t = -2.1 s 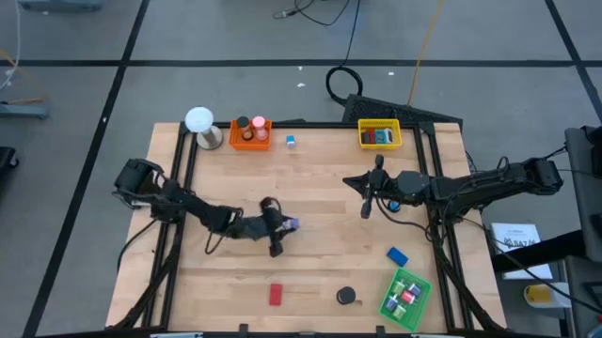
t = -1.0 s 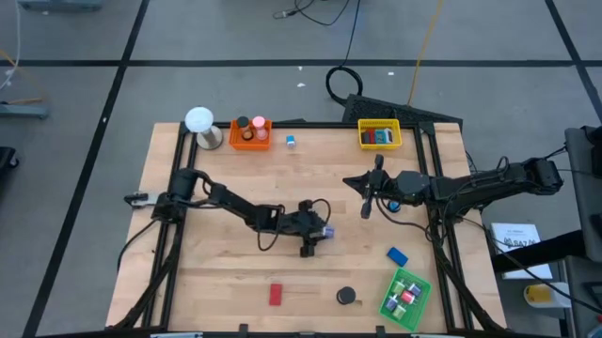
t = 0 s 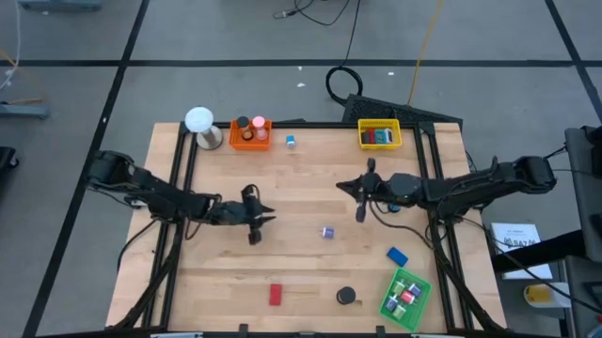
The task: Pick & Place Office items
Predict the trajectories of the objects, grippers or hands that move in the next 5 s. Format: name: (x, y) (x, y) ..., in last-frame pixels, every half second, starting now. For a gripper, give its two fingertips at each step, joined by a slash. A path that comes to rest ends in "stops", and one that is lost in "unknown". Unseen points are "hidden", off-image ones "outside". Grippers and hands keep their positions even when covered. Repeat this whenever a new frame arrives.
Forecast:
purple thread spool: (327, 232) (327, 232) hidden hidden hidden hidden hidden hidden hidden hidden (407, 326)
robot's right gripper: (337, 184)/(337, 184) (331, 200)/(332, 199) (331, 230)/(335, 220) (326, 240)/(332, 223) (324, 240)/(327, 228) (336, 238)/(338, 232) (375, 275)/(377, 268) (403, 306)/(405, 298) (408, 321)/(412, 313) (408, 320)/(412, 311) (406, 321)/(406, 320)

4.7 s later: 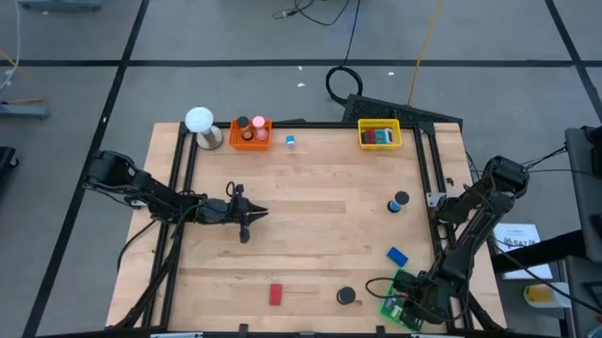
robot's right gripper: (408, 316)/(409, 312) (407, 319)/(407, 319) (406, 318)/(406, 318) (411, 302)/(411, 302) (388, 268)/(388, 268) (364, 228)/(364, 228) (379, 204)/(379, 204) (402, 202)/(408, 197) (404, 209)/(418, 200) (397, 205)/(411, 196) (393, 205)/(404, 196)

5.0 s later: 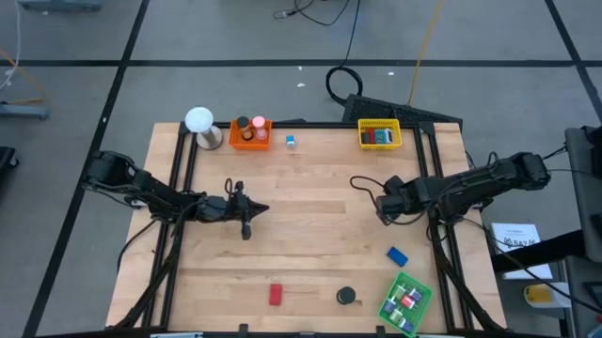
blue hourglass with black ends: hidden hidden (327, 200) (300, 197) (278, 194) (278, 193) (278, 193) (277, 198) (276, 206) (276, 215) (277, 215)
robot's left gripper: (269, 207)/(269, 207) (266, 203)/(266, 204) (258, 191)/(258, 191) (257, 190)/(258, 190) (257, 190)/(258, 191) (260, 196)/(260, 196) (255, 179)/(256, 181) (269, 182)/(271, 195) (277, 179)/(279, 198) (277, 183)/(279, 196) (271, 189)/(282, 205)
robot's right gripper: (393, 205)/(404, 196) (383, 205)/(392, 198) (316, 196)/(321, 186) (284, 193)/(287, 182) (279, 197)/(281, 186) (284, 192)/(286, 178) (314, 190)/(314, 189) (324, 187)/(324, 186) stops

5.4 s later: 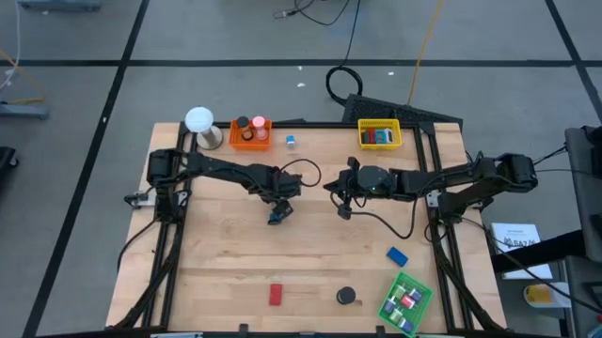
blue hourglass with black ends: (276, 214) (267, 217) (268, 217) (267, 218) (268, 219) (264, 222) (261, 221) hidden hidden hidden hidden
robot's left gripper: (268, 190)/(279, 205) (273, 194)/(274, 197) (258, 187)/(261, 196) (253, 199)/(267, 212) (258, 199)/(271, 208) (257, 205)/(269, 215) (256, 207)/(263, 214) (260, 193)/(265, 204) (271, 179)/(275, 190) (277, 180)/(281, 190) (279, 184)/(283, 193)

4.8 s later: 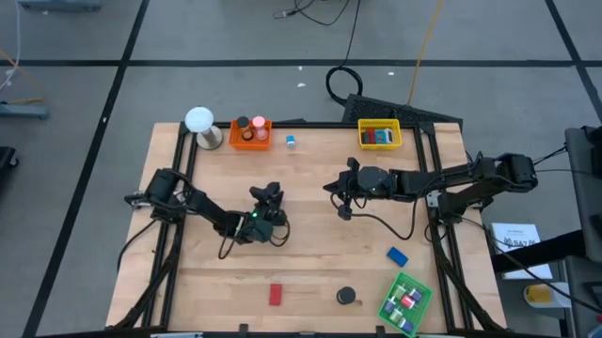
robot's left gripper: (279, 183)/(282, 191) (278, 181)/(284, 192) (270, 178)/(279, 194) (265, 181)/(274, 195) (267, 179)/(277, 196) (273, 180)/(279, 193) (249, 146)/(258, 155) (238, 122)/(248, 128) (243, 123)/(253, 129) stops

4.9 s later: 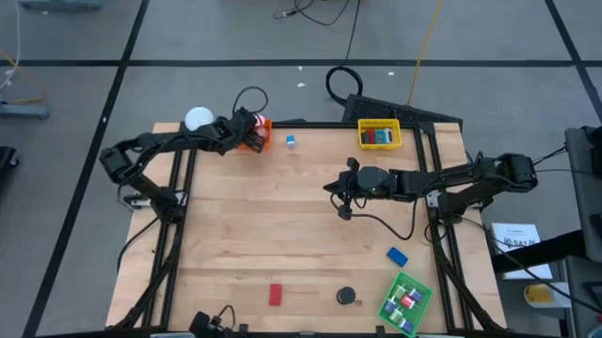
robot's left gripper: (242, 128)/(252, 133) (242, 128)/(253, 133) (241, 125)/(253, 132) (233, 121)/(244, 128) (262, 173)/(262, 173) (263, 220)/(263, 220) (273, 213)/(273, 213) (276, 217)/(276, 217) stops
robot's right gripper: (323, 188)/(323, 188) (323, 188)/(323, 188) (323, 188)/(323, 188) (323, 188)/(323, 188) (323, 188)/(323, 188) (335, 197)/(335, 197) (380, 227)/(381, 225) (391, 254)/(398, 246) (388, 255)/(398, 242) (390, 255)/(399, 244) (388, 249)/(393, 242)

